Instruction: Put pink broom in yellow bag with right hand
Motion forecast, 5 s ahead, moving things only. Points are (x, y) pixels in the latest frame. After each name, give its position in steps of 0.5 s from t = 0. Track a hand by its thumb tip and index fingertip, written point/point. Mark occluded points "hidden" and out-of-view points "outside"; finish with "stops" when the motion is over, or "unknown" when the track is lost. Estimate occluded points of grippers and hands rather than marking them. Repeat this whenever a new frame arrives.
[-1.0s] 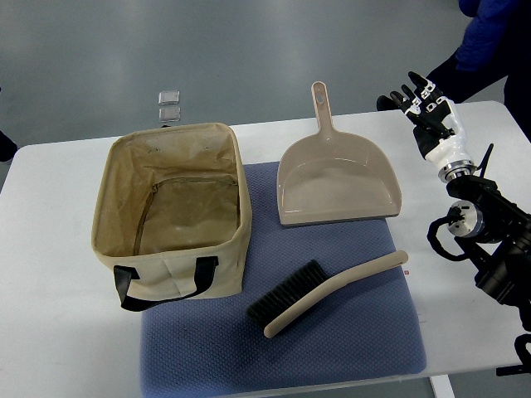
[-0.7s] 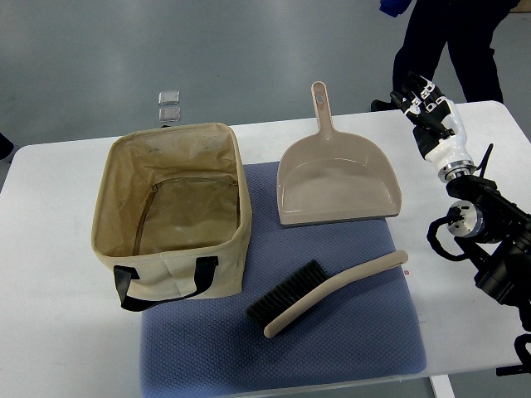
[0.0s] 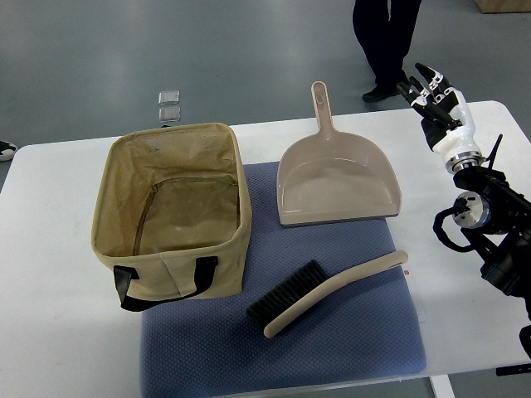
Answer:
pink hand broom with black bristles: (318, 291) (318, 291) (318, 291) (318, 291) (318, 291) (318, 291) (318, 291) (317, 291) (314, 292) (315, 298) (323, 278)
right robot hand: (407, 95)/(417, 65) (412, 87)/(420, 48) (366, 115)/(363, 75) (368, 205)/(344, 174) (376, 256)/(342, 232) (374, 274)/(340, 253) (373, 282)/(341, 262) (372, 278)/(344, 263) (363, 271)/(343, 263) (362, 271)/(343, 266) (369, 248)/(352, 243)

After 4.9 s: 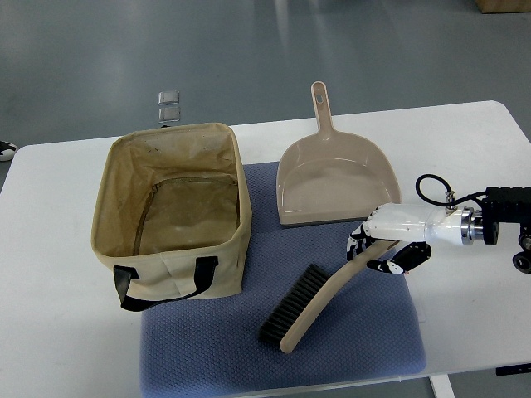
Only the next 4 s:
pink hand broom with black bristles: (321, 294) (329, 215) (336, 137) (343, 59) (266, 111) (213, 156) (201, 179) (194, 185) (189, 189)
right robot hand: (367, 265)/(349, 260) (381, 183)/(362, 177) (394, 101)/(375, 94) (408, 19)/(388, 12) (316, 72)/(299, 67) (254, 119)/(239, 114) (251, 133)/(237, 123) (267, 114)/(254, 87) (280, 99)/(268, 59)

